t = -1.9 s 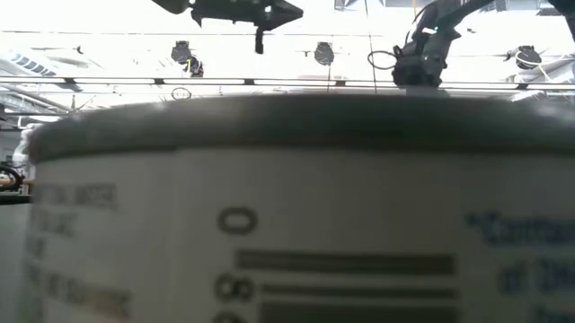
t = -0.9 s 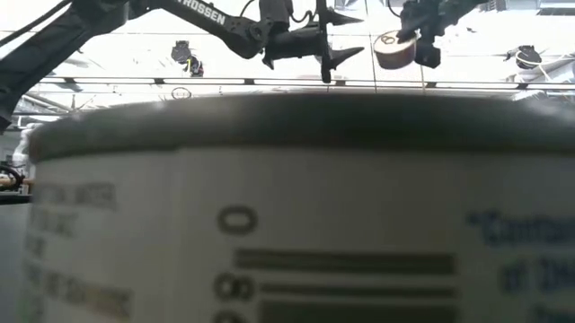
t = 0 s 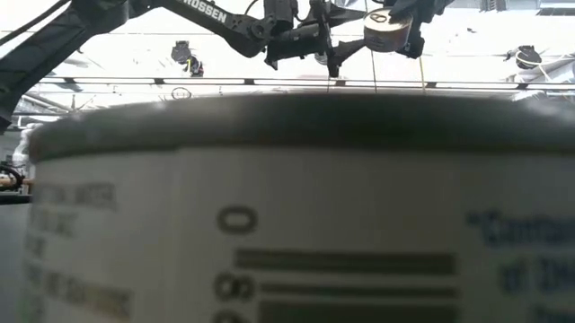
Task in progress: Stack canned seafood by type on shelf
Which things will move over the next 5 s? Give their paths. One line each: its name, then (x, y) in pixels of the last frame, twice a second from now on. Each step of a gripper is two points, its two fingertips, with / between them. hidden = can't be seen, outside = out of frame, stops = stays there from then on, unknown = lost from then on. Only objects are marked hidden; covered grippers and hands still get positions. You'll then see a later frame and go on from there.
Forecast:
small can with gold pull-tab lid: (387, 30) (383, 34) (379, 37) (378, 38) (377, 46) hidden hidden hidden (439, 92) hidden hidden
robot's left gripper: (373, 38)/(369, 13) (372, 32)/(363, 5) (376, 44)/(372, 18) (375, 42)/(373, 24) (370, 52)/(370, 31) (384, 74)/(386, 55) (410, 111)/(412, 93) (421, 106)/(422, 86) (428, 100)/(428, 80) (434, 116)/(436, 96) (454, 132)/(457, 111)
robot's right gripper: (389, 18)/(387, 38) (390, 23)/(389, 42) (381, 29)/(382, 47) (381, 28)/(382, 47) (391, 29)/(393, 51) (398, 17)/(404, 33) (403, 27)/(412, 41) (400, 44)/(411, 56) (393, 47)/(403, 58) (394, 34)/(403, 47) (396, 49)/(406, 62)

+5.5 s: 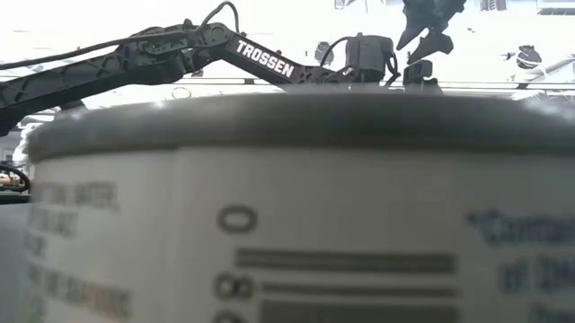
robot's left gripper: (452, 132)/(454, 102) (453, 135)/(456, 102) (452, 134)/(455, 101) (453, 130)/(455, 97) (452, 130)/(454, 97) (452, 130)/(454, 97) (453, 130)/(454, 96) (454, 131)/(458, 98) (451, 128)/(467, 95) (441, 109)/(459, 77) (435, 112)/(451, 81)
robot's right gripper: (396, 51)/(406, 65) (398, 52)/(408, 66) (461, 55)/(474, 67) (488, 88)/(488, 101) (479, 102)/(472, 105) (474, 116)/(469, 115) (473, 119)/(472, 119) (479, 113)/(479, 113) (476, 116)/(476, 116) (471, 115)/(471, 115) (462, 115)/(462, 115)

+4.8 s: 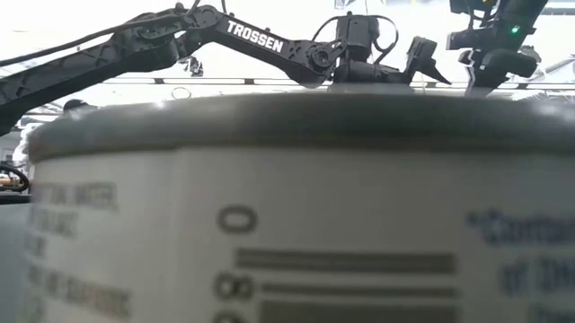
robot's left gripper: (437, 111)/(454, 80) (436, 112)/(453, 82) (428, 117)/(446, 89) (385, 92)/(406, 75) (303, 74)/(319, 70) (300, 82)/(310, 76) (294, 95)/(303, 86) (297, 93)/(306, 84) stops
robot's right gripper: (465, 110)/(465, 110) (458, 120)/(458, 120) (462, 121)/(460, 120) (468, 106)/(463, 105) (464, 108)/(459, 107) (456, 118)/(453, 115) (458, 130)/(457, 125) (456, 129)/(455, 129) (453, 113)/(453, 113) (445, 111)/(445, 111) (434, 122)/(434, 122)

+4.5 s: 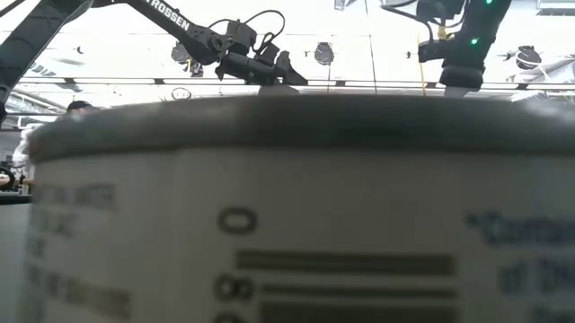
robot's right gripper: (445, 111)/(445, 111) (434, 122)/(434, 122) (431, 141)/(431, 141) (434, 151)/(434, 151) (434, 152)/(435, 152) (431, 143)/(434, 139) (412, 126)/(418, 130) (415, 147)/(417, 148) (425, 160)/(425, 160) (442, 162)/(442, 162) (402, 131)/(402, 131)

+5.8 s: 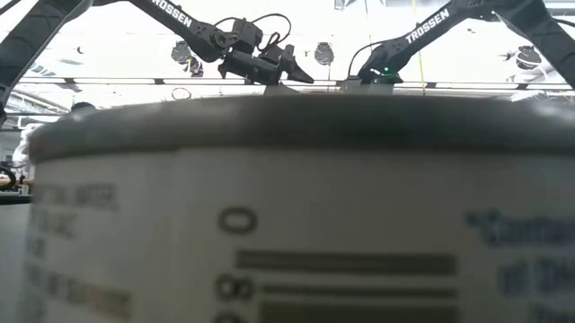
robot's right gripper: (363, 164)/(363, 164) (363, 169)/(363, 169) (368, 177)/(368, 177) (382, 175)/(382, 175) (387, 174)/(387, 174) (384, 144)/(384, 144) (388, 152)/(388, 152) (387, 169)/(387, 169) (396, 174)/(396, 174) (403, 175)/(403, 175) (397, 160)/(397, 160)

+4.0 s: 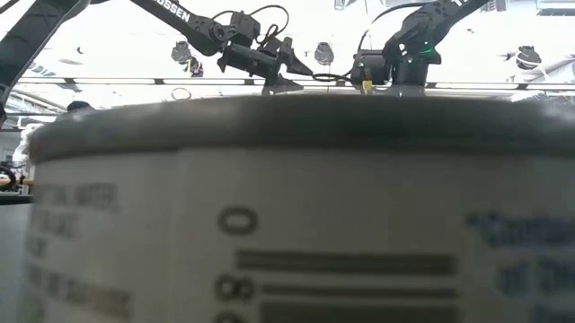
robot's left gripper: (304, 87)/(313, 73) (304, 87)/(313, 73) (304, 87)/(313, 73) (294, 61)/(300, 46) (241, 68)/(246, 43) (139, 137)/(137, 113) (124, 184)/(118, 168) (126, 202)/(121, 186) (125, 198)/(121, 192) (123, 190)/(123, 190) (144, 157)/(144, 157)
robot's right gripper: (396, 174)/(396, 174) (403, 175)/(403, 175) (397, 160)/(397, 160) (417, 105)/(417, 105) (490, 65)/(490, 65) (469, 42)/(469, 42) (454, 60)/(454, 60) (443, 65)/(443, 65) (446, 68)/(446, 68) (448, 68)/(448, 68) (458, 68)/(458, 68)

